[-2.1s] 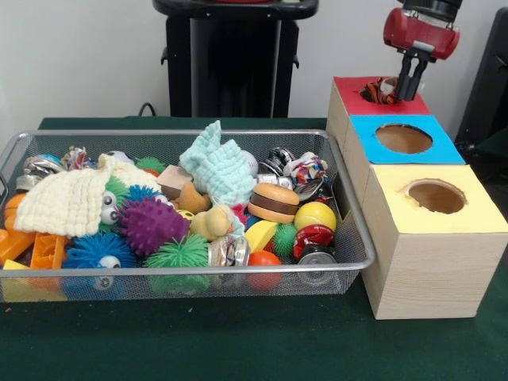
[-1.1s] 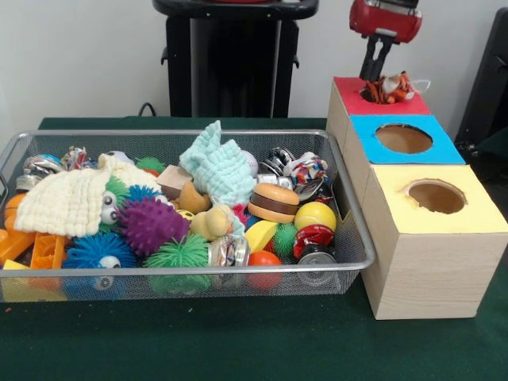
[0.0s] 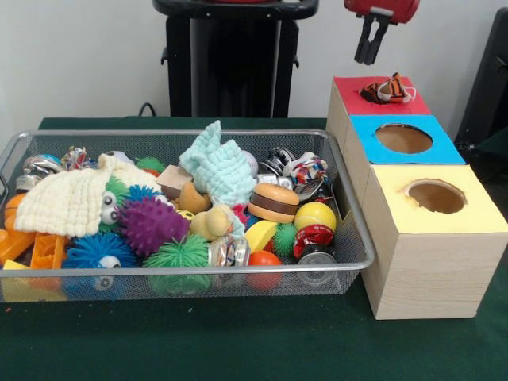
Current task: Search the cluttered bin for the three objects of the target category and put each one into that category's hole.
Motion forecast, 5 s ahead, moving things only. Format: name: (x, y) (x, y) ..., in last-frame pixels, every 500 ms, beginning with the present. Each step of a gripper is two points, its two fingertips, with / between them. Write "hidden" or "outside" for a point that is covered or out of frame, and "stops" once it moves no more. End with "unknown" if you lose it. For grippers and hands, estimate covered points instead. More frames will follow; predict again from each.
striped tiger plush toy: (386, 90) (386, 90) (386, 90) (386, 90) (386, 92) (385, 90) (383, 90) (379, 93) stops
gripper: (361, 64)/(361, 64) (383, 39)/(383, 39) (395, 39)/(395, 39) (390, 67)/(390, 67) (398, 91)/(398, 91) (410, 94)/(410, 94) (407, 91)/(407, 91) (397, 95)/(397, 95) (387, 103)/(387, 103) stops

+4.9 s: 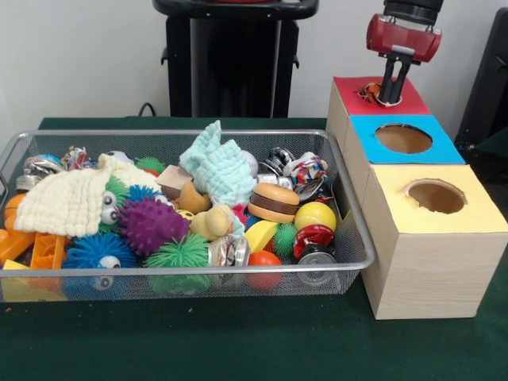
gripper: (386, 100)/(386, 100) (385, 96)/(385, 96) (385, 102)/(385, 102) (386, 103)/(386, 103) (385, 101)/(385, 101) (385, 98)/(385, 98) (383, 88)/(383, 88) (386, 86)/(386, 86) (380, 89)/(380, 89) (369, 97)/(369, 97) (373, 100)/(373, 100)

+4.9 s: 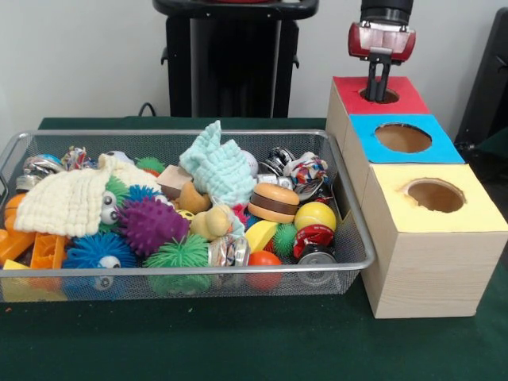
gripper: (373, 100)/(373, 100) (373, 98)/(373, 98) (374, 59)/(374, 59) (354, 32)/(354, 32) (345, 65)/(345, 65) (346, 86)/(346, 86) (346, 97)/(346, 97) (345, 102)/(345, 102) (342, 103)/(342, 103) (306, 108)/(306, 108) (275, 123)/(275, 123)

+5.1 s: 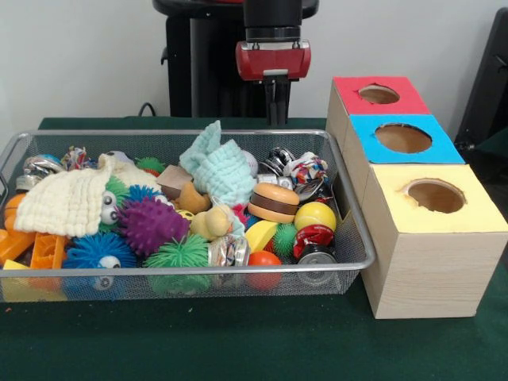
gripper: (277, 126)/(277, 126) (277, 129)/(277, 129) (256, 136)/(256, 136) (247, 148)/(247, 148) (244, 166)/(244, 166) (244, 179)/(244, 179) (253, 177)/(231, 186) (258, 167)/(235, 174) (268, 122)/(241, 127) (280, 110)/(252, 116) (275, 116)/(247, 122)

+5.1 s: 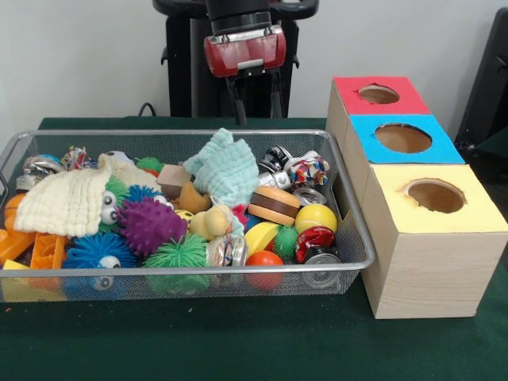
yellow duck plush toy: (211, 223) (211, 223) (211, 223) (211, 223) (211, 223) (214, 224) (212, 224) (207, 224) (210, 223) (205, 238) (203, 231)
crushed silver can: (227, 256) (227, 256) (227, 256) (227, 256) (227, 256) (228, 255) (228, 254) (228, 253) (237, 248) (245, 250) (240, 252)
gripper: (274, 118)/(246, 123) (249, 133)/(220, 139) (234, 146)/(204, 153) (231, 171)/(202, 178) (236, 199)/(208, 207) (243, 213)/(217, 223) (242, 222)/(216, 230) (233, 224)/(207, 232) (234, 223)/(207, 232) (231, 221)/(203, 229) (225, 216)/(194, 222)

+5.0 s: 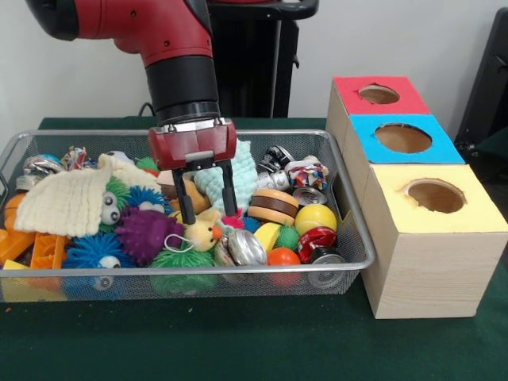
yellow duck plush toy: (203, 231) (203, 230) (201, 229) (198, 225) (196, 216) (198, 206) (202, 198) (207, 195) (213, 190) (212, 186) (215, 177)
purple spiky ball: (148, 234) (147, 235) (146, 236) (143, 237) (142, 235) (141, 229) (146, 224) (152, 220) (159, 215) (147, 230) (145, 234)
gripper: (225, 216)/(194, 222) (222, 232)/(190, 238) (217, 260)/(185, 267) (206, 262)/(174, 269) (201, 253)/(171, 258) (192, 236)/(162, 240) (201, 225)/(171, 229) (218, 217)/(189, 221) (227, 211)/(199, 215) (217, 206)/(217, 206) (219, 195)/(219, 195)

